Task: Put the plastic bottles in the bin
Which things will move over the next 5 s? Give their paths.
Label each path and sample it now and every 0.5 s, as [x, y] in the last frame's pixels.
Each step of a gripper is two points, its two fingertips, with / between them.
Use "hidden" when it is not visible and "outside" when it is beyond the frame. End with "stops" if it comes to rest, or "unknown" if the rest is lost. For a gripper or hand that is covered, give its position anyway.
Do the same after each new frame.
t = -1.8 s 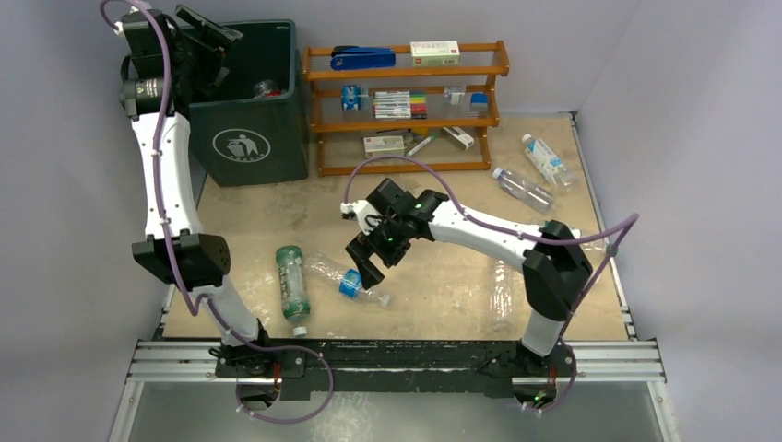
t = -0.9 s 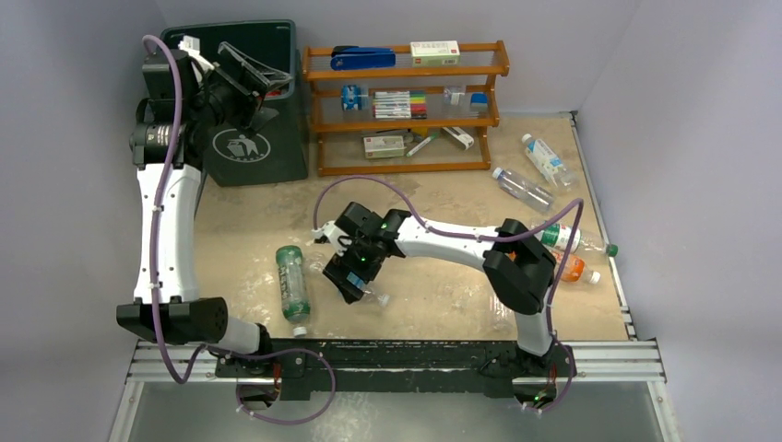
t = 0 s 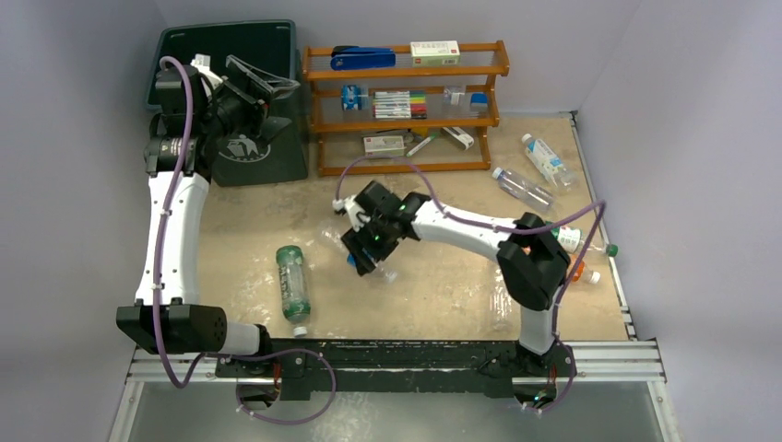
clear bottle with bright blue label: [357, 253] [351, 169] [353, 135] [352, 129] [352, 125] [355, 129] [355, 123] [336, 105] [284, 69] [247, 52] [224, 58]
robot's left gripper: [289, 118]/[297, 84] [306, 103]/[314, 73] [282, 105]/[303, 82] [304, 115]/[330, 98] [313, 111]/[339, 94] [325, 103]/[341, 92] [332, 97]/[346, 88] [323, 68]/[340, 62] [248, 38]/[259, 26] [199, 27]/[203, 11] [180, 37]/[191, 19]
robot's right gripper: [361, 271]/[374, 258] [353, 199]/[368, 189] [356, 161]/[370, 155] [350, 161]/[363, 155] [350, 156]/[361, 149] [349, 160]/[361, 154] [347, 165]/[366, 153] [364, 174]/[387, 162] [369, 182]/[394, 172] [370, 187]/[395, 178] [371, 193]/[396, 184]

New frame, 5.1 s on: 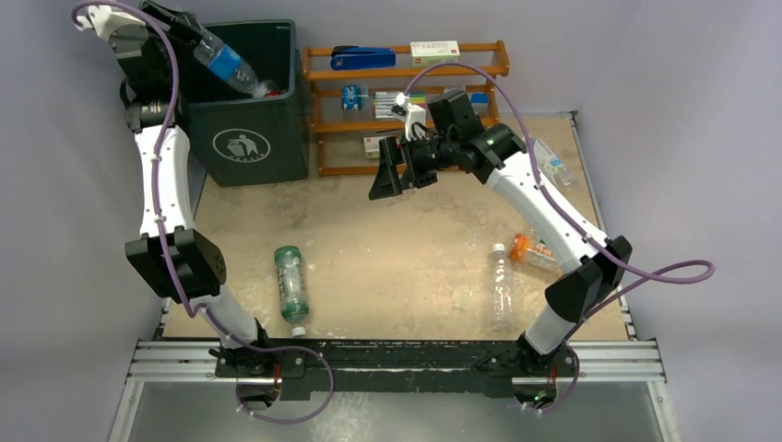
green bottle with white cap: [293, 288] [293, 288] [293, 288] [293, 288] [293, 288] [293, 288] [292, 288] [308, 277] [322, 214] [334, 169] [338, 148]
robot's left gripper: [174, 38]/[190, 15] [179, 43]/[198, 14] [225, 95]/[238, 63] [228, 108]/[242, 75] [229, 119]/[245, 87] [230, 127]/[248, 95] [230, 130]/[249, 99] [236, 130]/[253, 99] [247, 120]/[258, 88] [273, 119]/[283, 88] [289, 137]/[305, 111]
robot's right gripper: [371, 195]/[396, 187] [366, 203]/[390, 195] [341, 228]/[362, 219] [304, 258]/[328, 253] [289, 273]/[315, 269] [281, 285]/[308, 282] [276, 288]/[302, 285] [294, 285]/[309, 284] [316, 198]/[330, 200] [325, 165]/[337, 171] [331, 141]/[337, 149]

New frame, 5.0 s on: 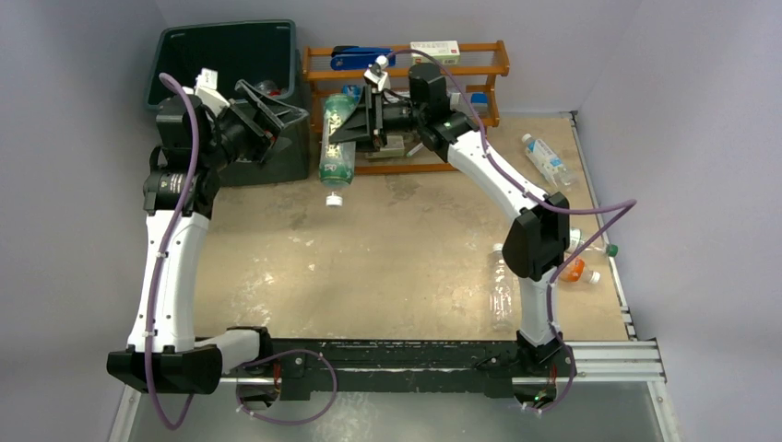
green bottle with white cap: [338, 147] [338, 137] [344, 134] [354, 132] [361, 112] [356, 67] [294, 19] [247, 23] [226, 37] [241, 67] [237, 94]
robot's left gripper: [290, 138]/[305, 112] [318, 151]/[337, 130] [343, 152]/[360, 139] [354, 149]/[369, 137] [362, 133]/[377, 120] [364, 84]/[378, 70] [303, 22]/[309, 4] [225, 8]/outside [218, 45]/[225, 24] [214, 68]/[228, 42] [237, 72]/[260, 49]
robot's right gripper: [331, 140]/[337, 148] [333, 128]/[335, 139] [340, 124]/[339, 135] [360, 122]/[357, 140] [388, 144]/[380, 162] [411, 156]/[405, 172] [423, 151]/[424, 168] [434, 140]/[440, 159] [437, 133]/[447, 153] [436, 134]/[446, 155] [440, 149]/[456, 167]

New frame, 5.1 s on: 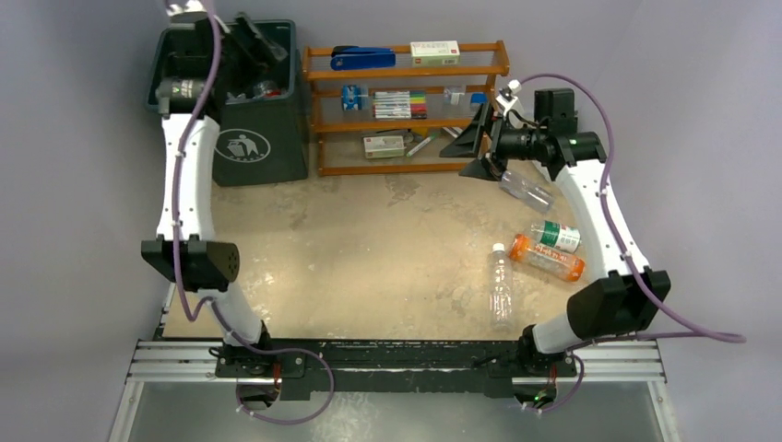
clear unlabelled bottle: [501, 288] [501, 288] [501, 288] [501, 287] [496, 284] [470, 280] [461, 266] [442, 224] [430, 205] [425, 176] [420, 161]
robot's left gripper: [255, 73]/[281, 51] [310, 159]/[340, 145] [331, 204]/[362, 196] [353, 212]/[382, 201] [356, 205]/[386, 192] [359, 202]/[388, 189] [365, 194]/[394, 180] [383, 182]/[407, 167] [390, 179]/[412, 167] [391, 182]/[412, 171] [397, 185]/[419, 176]
robot's right gripper: [442, 153]/[459, 171] [461, 191]/[489, 210] [480, 231]/[511, 252] [485, 255]/[515, 274] [481, 250]/[507, 265] [481, 249]/[491, 254] [473, 230]/[482, 236] [452, 183]/[460, 188] [439, 165]/[444, 172] [439, 132]/[442, 140] [436, 122]/[439, 131]

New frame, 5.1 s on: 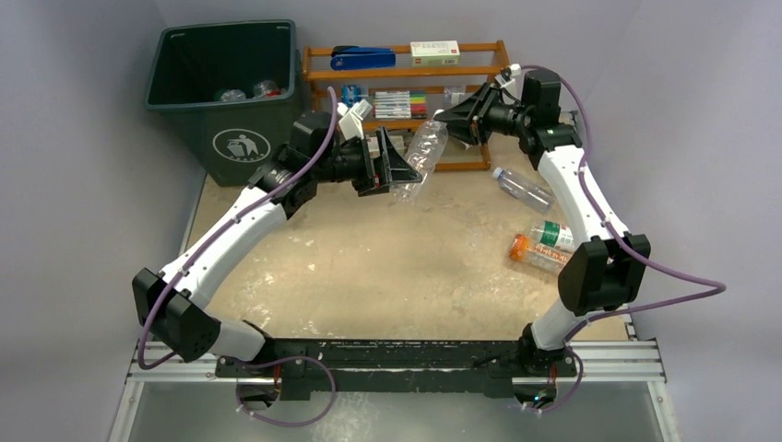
clear unlabelled bottle: [419, 159] [420, 155] [423, 151] [403, 114] [355, 54] [268, 8] [232, 17] [245, 62] [249, 90] hidden hidden
robot's left gripper: [399, 186]/[421, 177] [407, 187]/[421, 182] [411, 182]/[425, 177] [399, 160]/[413, 152] [351, 86]/[363, 73] [277, 33]/[280, 13] [242, 44]/[243, 21] [243, 79]/[250, 47] [249, 68]/[255, 33] [297, 90]/[309, 60] [303, 109]/[316, 80]
robot's right gripper: [436, 119]/[439, 127] [435, 115]/[438, 124] [432, 109]/[439, 134] [451, 108]/[457, 134] [452, 120]/[457, 146] [452, 125]/[458, 150] [452, 132]/[458, 157] [454, 136]/[465, 163] [487, 155]/[508, 185] [518, 182]/[540, 214] [530, 217]/[551, 248]

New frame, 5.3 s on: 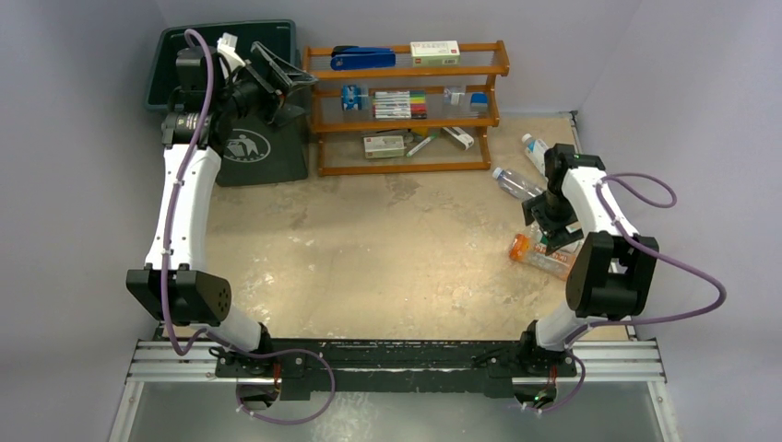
orange-label bottle: [553, 260] [553, 259] [547, 253] [522, 239] [474, 213] [432, 161] [397, 131] [369, 119] [346, 115] [334, 126] [323, 108]
clear bottle with green cap and label: [572, 239] [572, 239] [572, 237] [572, 224] [570, 200] stops
robot's left gripper: [303, 108]/[316, 79] [303, 108]/[317, 79] [304, 111]/[317, 82] [303, 112]/[317, 83] [303, 114]/[317, 86] [305, 114]/[318, 85] [319, 107]/[323, 77] [329, 111]/[334, 82] [335, 115]/[345, 89] [335, 112]/[344, 96] [325, 93]/[338, 77]
robot's right gripper: [531, 226]/[549, 254] [528, 235]/[546, 261] [523, 240]/[538, 262] [493, 243]/[509, 259] [450, 225]/[469, 237] [413, 191]/[433, 197] [380, 156]/[394, 155] [357, 144]/[364, 142] [340, 157]/[346, 155] [338, 162]/[343, 161] [345, 159]/[357, 156]

